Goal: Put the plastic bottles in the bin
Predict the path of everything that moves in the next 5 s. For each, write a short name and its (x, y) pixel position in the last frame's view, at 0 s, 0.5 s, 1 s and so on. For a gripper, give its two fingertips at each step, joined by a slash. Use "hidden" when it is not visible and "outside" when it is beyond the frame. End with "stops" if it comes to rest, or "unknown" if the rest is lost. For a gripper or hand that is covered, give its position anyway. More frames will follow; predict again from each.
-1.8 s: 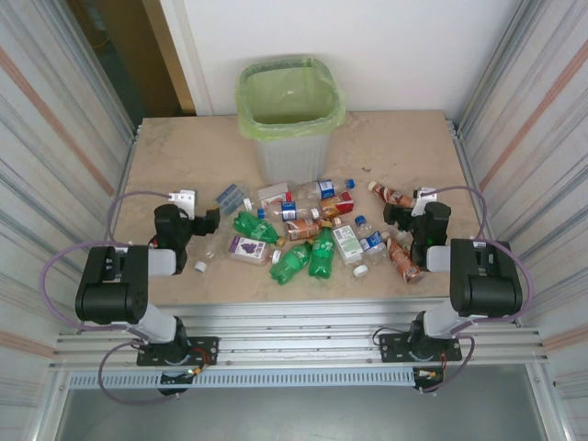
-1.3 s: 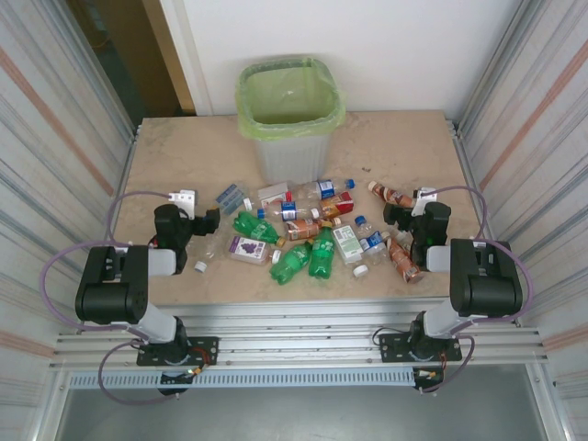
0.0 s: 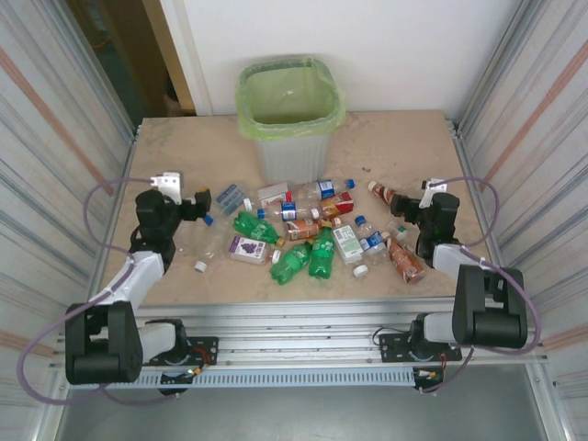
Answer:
red-label bottle with orange cap: (161, 246) (161, 246) (161, 246) (161, 246) (156, 246) (148, 247) (138, 238) (131, 199) (189, 123) (254, 59) (262, 66)
robot's left gripper: (171, 187)/(203, 189) (142, 209)/(174, 195) (141, 249)/(169, 229) (146, 263)/(170, 242) (144, 264)/(163, 243) (144, 263)/(157, 248) (141, 255)/(153, 240) (143, 212)/(156, 198) (194, 137)/(211, 130) (250, 71)/(270, 70) (270, 85)/(287, 86)
robot's right gripper: (400, 194)/(430, 198) (415, 182)/(447, 191) (409, 192)/(441, 203) (411, 193)/(445, 204) (410, 190)/(444, 201) (403, 189)/(438, 198) (397, 188)/(432, 195) (396, 188)/(431, 195) (397, 184)/(432, 193) (401, 189)/(436, 200) (402, 194)/(436, 206)

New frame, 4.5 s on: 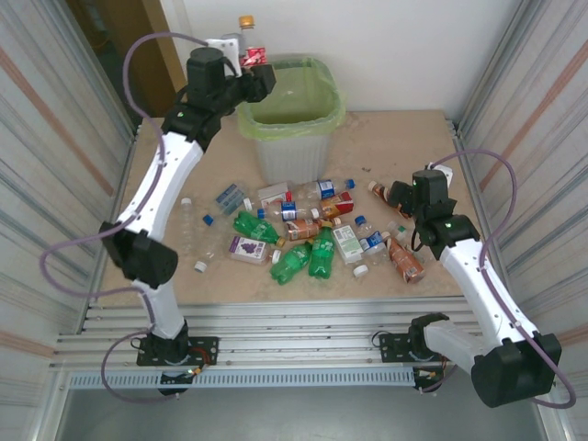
red-label bottle with orange cap: (254, 59) (262, 66) (270, 73) (277, 79) hidden hidden hidden hidden hidden hidden hidden
robot's left gripper: (250, 72)/(269, 70) (270, 85)/(287, 86) (270, 90)/(287, 92) (266, 91)/(284, 95) (265, 94)/(289, 99) (264, 85)/(292, 91) (223, 91)/(260, 97) (168, 191)/(204, 186) (159, 230)/(189, 216) (166, 233)/(193, 219) (169, 240)/(193, 226)
robot's right gripper: (401, 189)/(436, 200) (402, 194)/(436, 206) (399, 196)/(432, 208) (405, 200)/(437, 214) (410, 201)/(440, 217) stops

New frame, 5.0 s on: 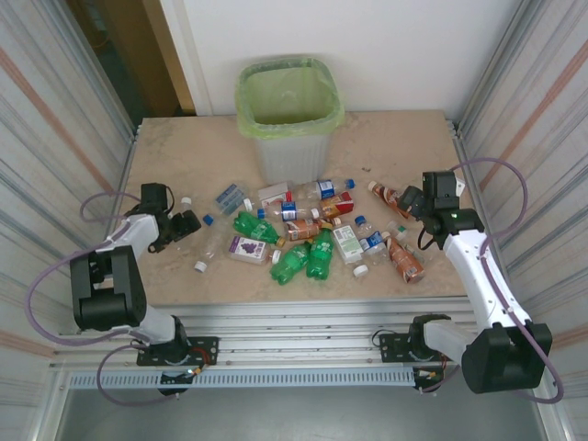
clear bottle with white cap: (185, 227) (176, 226) (175, 228) (178, 218) (181, 194) (196, 143) (235, 100) (254, 82) (267, 75) (272, 86) hidden
robot's left gripper: (169, 240)/(193, 226) (164, 235)/(189, 221) (169, 232)/(185, 222) (173, 230)/(188, 220) (179, 200)/(191, 191) (194, 145)/(207, 138) (238, 103)/(251, 98) (255, 77)/(268, 72) (265, 81)/(280, 79) (268, 91)/(284, 92) (264, 89)/(287, 92)
robot's right gripper: (411, 199)/(442, 216) (409, 201)/(440, 217) (408, 202)/(439, 218) (407, 201)/(438, 217) (385, 204)/(417, 218) (396, 195)/(429, 211) (397, 184)/(431, 197) (397, 182)/(430, 195) (399, 175)/(432, 189) (405, 175)/(438, 190) (406, 177)/(439, 192)

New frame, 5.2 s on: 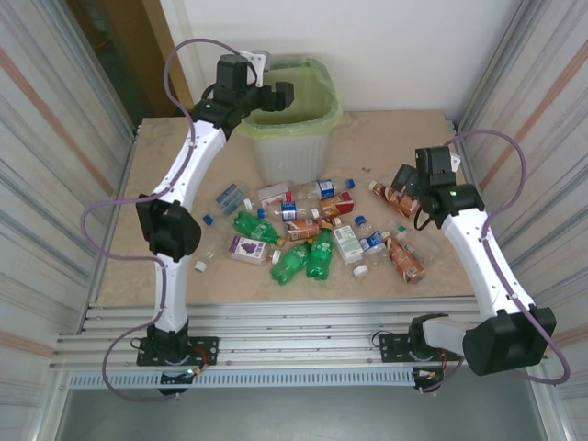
brown coffee bottle: (395, 198) (395, 198) (395, 198) (395, 198) (395, 198) (395, 198) (396, 197) (398, 193) (398, 179) (394, 132) (374, 94)
robot's left gripper: (263, 86)/(289, 89) (256, 74)/(286, 78) (212, 98)/(249, 102) (172, 142)/(206, 133) (162, 166)/(192, 150) (163, 170)/(192, 153) (160, 173)/(189, 156) (155, 173)/(184, 155) (153, 177)/(181, 159) stops
robot's right gripper: (406, 179)/(440, 194) (404, 195)/(436, 211) (402, 218)/(431, 234) (397, 205)/(427, 217) (394, 200)/(425, 207) (387, 198)/(418, 199) (383, 201)/(413, 199) (387, 199)/(406, 200) (389, 193)/(404, 194) (392, 165)/(407, 168) (367, 79)/(384, 83)

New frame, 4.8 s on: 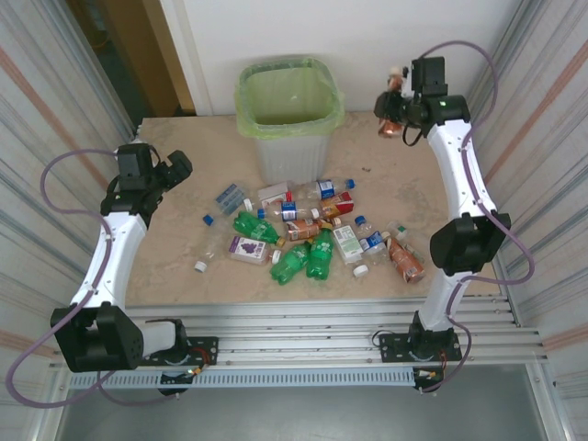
brown coffee bottle: (392, 104) (346, 79) (313, 71) (299, 90) (286, 108) (277, 122) stops
robot's left gripper: (152, 180)/(181, 161) (155, 180)/(183, 161) (159, 180)/(187, 162) (160, 179)/(187, 162) (161, 180)/(188, 162) (166, 180)/(194, 164) (171, 171)/(198, 158) (183, 174)/(213, 170) (204, 190)/(233, 195) (212, 202)/(238, 206) (210, 196)/(236, 200)
robot's right gripper: (382, 108)/(399, 112) (336, 62)/(352, 65) (300, 72)/(315, 74) (301, 80)/(316, 80) (299, 81)/(320, 81) (293, 81)/(321, 80) (303, 64)/(336, 64) (350, 96)/(387, 104) (422, 193)/(457, 213) (415, 224)/(451, 240) (407, 216)/(442, 230)

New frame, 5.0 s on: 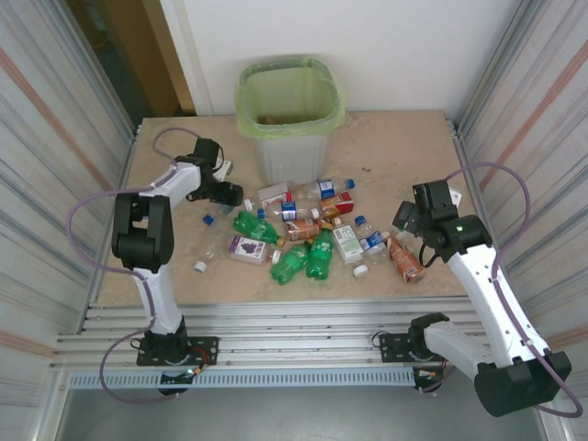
clear bottle with pale blue label and blue cap: (226, 200) (221, 198) (215, 195) (222, 159) (241, 115) (262, 81) hidden hidden hidden hidden hidden
robot's left gripper: (210, 196)/(236, 200) (210, 199)/(232, 204) (210, 197)/(225, 200) (213, 160)/(230, 161) (229, 107)/(246, 108) (267, 72)/(282, 74) (278, 87)/(294, 91) (277, 91)/(300, 100) (276, 80)/(304, 95) (239, 117)/(272, 130) (204, 135)/(238, 136)
robot's right gripper: (407, 216)/(442, 231) (403, 212)/(437, 227) (400, 214)/(434, 228) (404, 229)/(438, 243) (413, 235)/(447, 253) (409, 233)/(442, 250) (406, 240)/(438, 259) (401, 250)/(431, 269) (413, 242)/(444, 261) (412, 247)/(444, 262) (412, 248)/(443, 262)

